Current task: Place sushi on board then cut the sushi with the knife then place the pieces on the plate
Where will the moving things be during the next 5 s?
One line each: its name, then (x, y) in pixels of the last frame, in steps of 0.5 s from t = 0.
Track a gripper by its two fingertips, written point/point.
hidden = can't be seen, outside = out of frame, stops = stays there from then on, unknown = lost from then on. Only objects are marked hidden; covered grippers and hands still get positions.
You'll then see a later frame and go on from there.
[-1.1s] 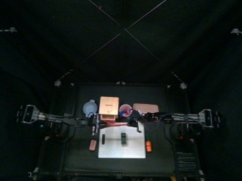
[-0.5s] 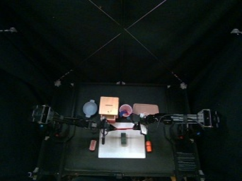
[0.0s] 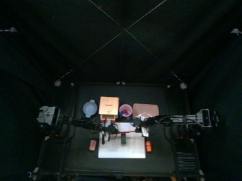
red knife: (126, 132) (126, 135) (126, 135) (126, 135) (126, 134) (126, 133) (126, 137) (126, 138) (126, 137) (126, 138) (126, 139)
robot's left gripper: (120, 134)/(119, 135) (119, 135)/(119, 137) (119, 136)/(119, 137) (120, 136)/(119, 138) (120, 134)/(119, 136) (120, 134)/(120, 136) (120, 137)/(119, 139) (120, 137)/(120, 138) (120, 137)/(119, 139) (120, 137)/(120, 138) (120, 140)/(119, 142)
robot's right gripper: (135, 132)/(135, 131) (134, 133)/(134, 132) (134, 133)/(134, 133) (133, 135)/(133, 134) (133, 132)/(133, 131) (133, 133)/(132, 132) (133, 137)/(132, 136) (132, 136)/(132, 136) (132, 136)/(132, 136) (132, 135)/(132, 135) (133, 138)/(132, 138)

